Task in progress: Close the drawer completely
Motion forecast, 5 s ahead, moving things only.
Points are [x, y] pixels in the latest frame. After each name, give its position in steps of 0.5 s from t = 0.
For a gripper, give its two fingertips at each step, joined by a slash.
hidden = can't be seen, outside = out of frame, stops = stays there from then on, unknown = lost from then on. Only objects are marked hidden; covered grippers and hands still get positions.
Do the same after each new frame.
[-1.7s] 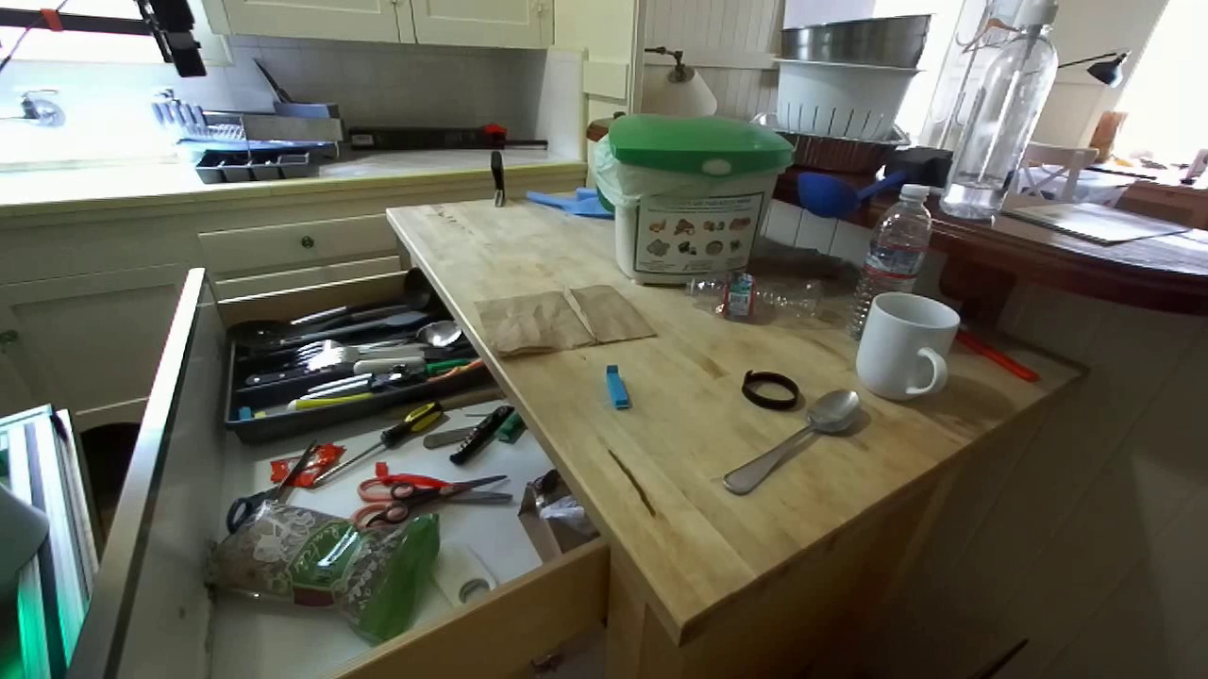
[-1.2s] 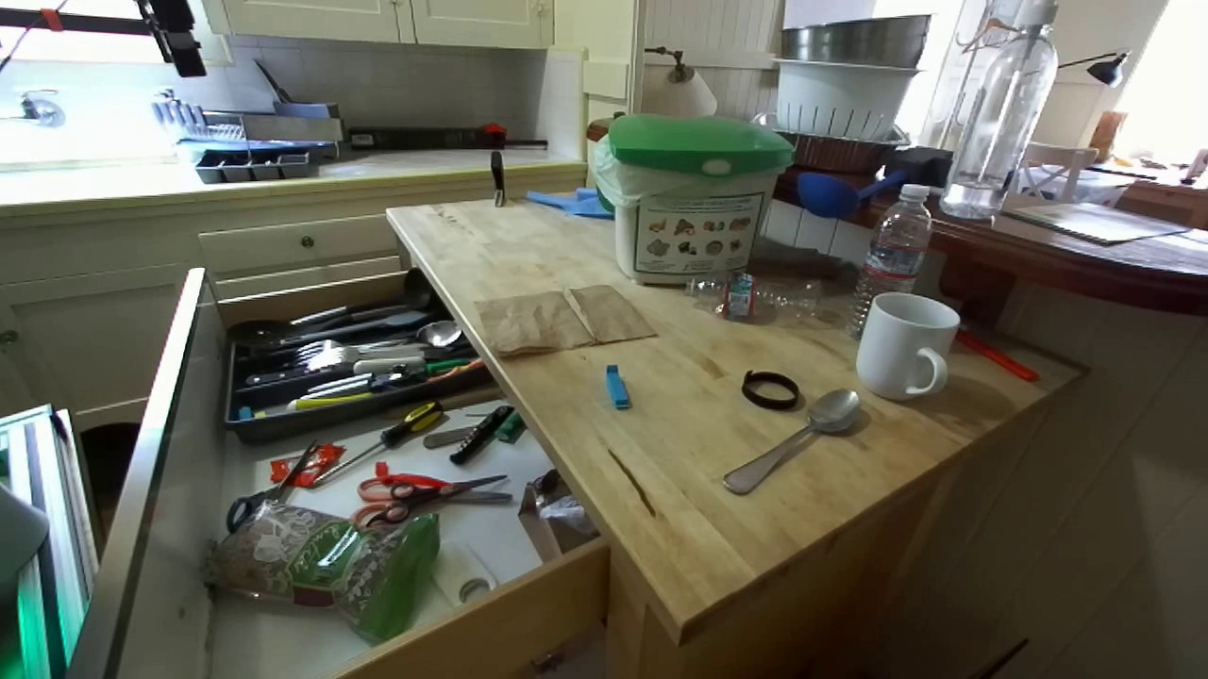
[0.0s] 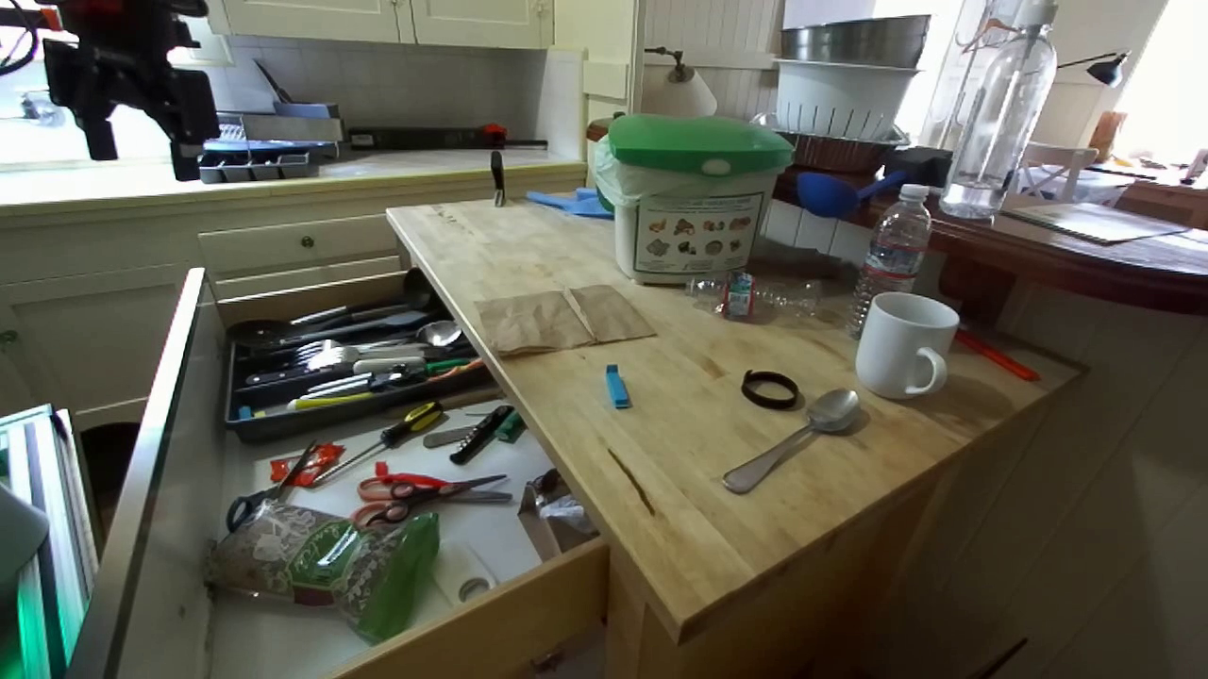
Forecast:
gripper: [190, 183]/[112, 164] [190, 188]/[110, 174] [203, 227]/[111, 231] [290, 233]/[210, 251] [281, 291]/[201, 306] [250, 339]/[162, 345] [242, 362]/[153, 361] [242, 360]/[154, 360] [238, 357]/[151, 354] [245, 360]/[160, 360] [257, 356]/[174, 365]

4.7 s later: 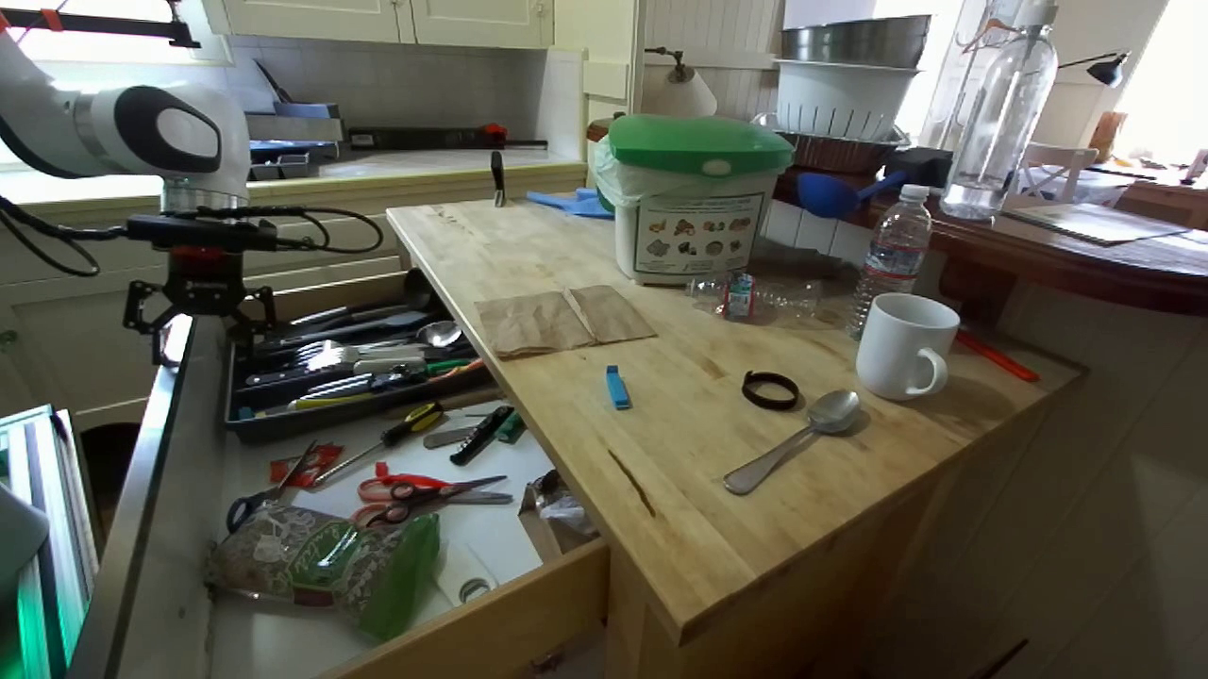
wooden drawer with steel front: [359, 483] [374, 480] [404, 473] [433, 468] [459, 464] [460, 464] [462, 464] [470, 462] [482, 459] [493, 456] [500, 455]
gripper: [249, 362]/[165, 365] [267, 347]/[188, 363] [294, 338]/[221, 363] [339, 311]/[269, 337] [351, 303]/[279, 323] [273, 329]/[194, 354] [267, 323]/[196, 351] [296, 346]/[227, 369] [324, 349]/[256, 374] [347, 341]/[279, 363] [333, 335]/[284, 356]

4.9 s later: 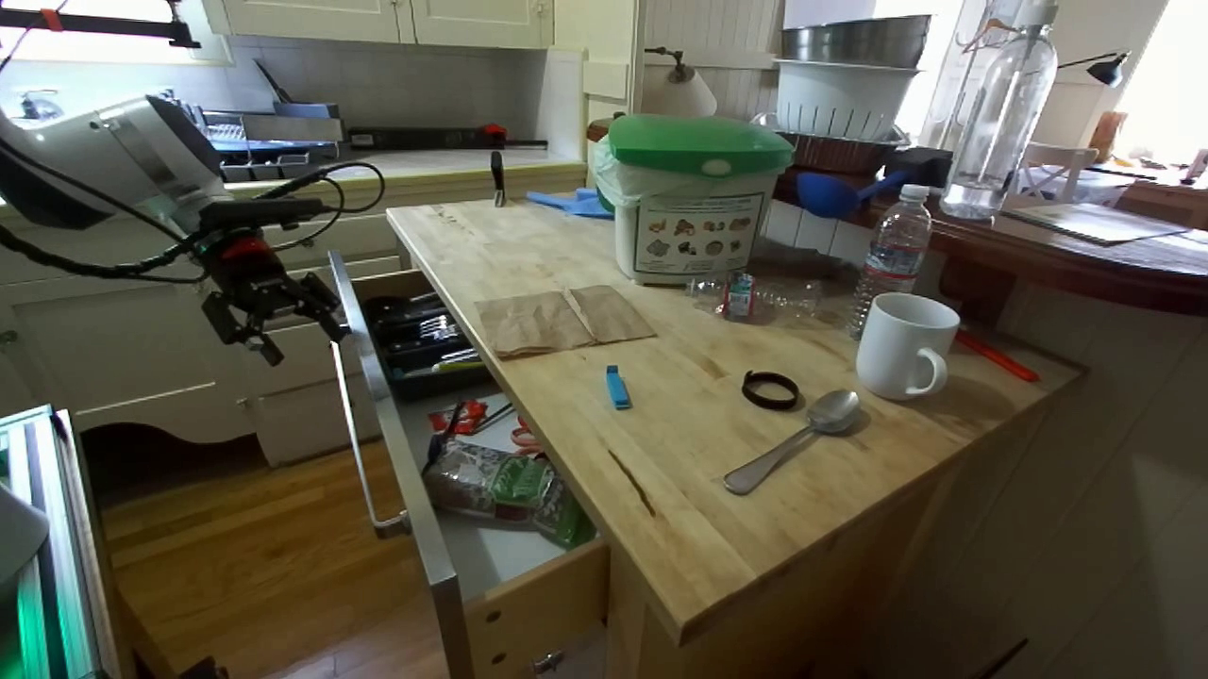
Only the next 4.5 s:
wooden drawer with steel front: [500, 455] [500, 455] [502, 454] [512, 449] [523, 444] [540, 434] [551, 426] stops
gripper: [341, 339]/[286, 359] [315, 331]/[283, 349] [321, 321]/[302, 336] [327, 314]/[334, 327] [367, 330]/[368, 352] [432, 312]/[418, 334] [398, 332]/[377, 348] [318, 334]/[274, 356] [330, 284]/[266, 310] [316, 226]/[229, 249]

